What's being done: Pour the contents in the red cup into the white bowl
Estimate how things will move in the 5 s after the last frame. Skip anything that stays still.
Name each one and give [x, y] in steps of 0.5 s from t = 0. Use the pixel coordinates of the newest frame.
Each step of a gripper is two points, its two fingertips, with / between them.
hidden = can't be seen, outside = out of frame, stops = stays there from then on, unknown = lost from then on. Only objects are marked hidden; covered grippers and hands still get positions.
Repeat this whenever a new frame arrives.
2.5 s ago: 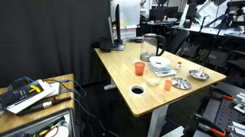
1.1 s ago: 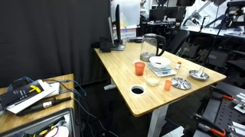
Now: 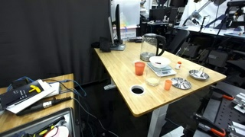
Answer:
gripper: [171, 29]/[169, 31] [162, 16]/[160, 19] [163, 6]/[162, 9] [163, 6]/[162, 9] [154, 20]/[153, 24] [148, 37]/[147, 41] [148, 35]/[147, 39] [148, 36]/[147, 40] [147, 41]/[145, 45] [147, 49]/[144, 52] [147, 50]/[144, 52]

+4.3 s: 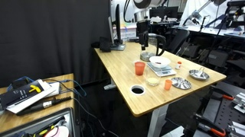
gripper: [147, 47]/[144, 50] [147, 50]/[144, 53] [147, 50]/[144, 52] [147, 50]/[144, 52] [145, 50]/[142, 53] [142, 52]/[140, 57] [138, 53]/[136, 58] [135, 58]/[133, 64] [137, 59]/[134, 65] [136, 61]/[134, 68] [138, 63]/[136, 70]

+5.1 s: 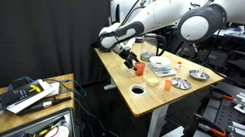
red cup: [140, 68] [140, 68] [138, 67] [136, 66] [136, 62] [135, 58] [135, 56] [135, 56] [136, 56] [138, 53] [140, 49]
gripper: [139, 63]/[136, 70] [141, 63]/[139, 70] [142, 64]/[140, 70] [138, 63]/[136, 68] [136, 58]/[133, 61] [137, 57]/[134, 59] [138, 55]/[136, 56] [138, 55]/[136, 56] [139, 55]/[137, 56] [139, 52]/[138, 52] [143, 50]/[142, 49]

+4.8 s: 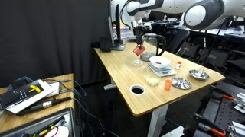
red cup: [139, 50] [140, 49] [141, 47] [141, 47] [140, 48] [142, 46] [144, 43] [145, 42] stops
gripper: [142, 50]/[140, 50] [143, 49]/[142, 48] [142, 48]/[143, 47] [142, 49]/[143, 48] [141, 49]/[142, 48] [141, 49]/[144, 47] [145, 44]/[149, 42] stops

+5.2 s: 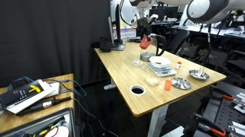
red cup: [146, 42] [151, 41] [152, 38] [152, 36] [152, 39] [153, 39] [153, 38] [154, 38] [155, 38] [157, 38] [160, 38]
gripper: [146, 45]/[150, 42] [150, 44]/[156, 41] [150, 41]/[157, 36] [150, 42]/[157, 36] [150, 44]/[156, 38] [151, 43]/[157, 38] [151, 44]/[157, 38] [152, 43]/[158, 38] [153, 42]/[159, 37] [154, 43]/[161, 39] [158, 43]/[166, 39]

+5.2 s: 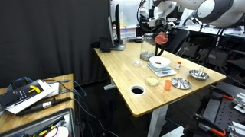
red cup: [161, 38] [161, 38] [161, 38] [160, 39] [157, 40] [154, 41] [148, 42] [142, 49] [141, 56] [144, 60] [145, 61]
gripper: [158, 43]/[166, 38] [158, 43]/[166, 38] [158, 43]/[166, 38] [157, 44]/[165, 39] [154, 43]/[161, 40] [153, 44]/[160, 40] [145, 44]/[151, 41] [141, 51]/[146, 50] [139, 55]/[144, 55] [143, 59]/[147, 59] [144, 59]/[148, 59]

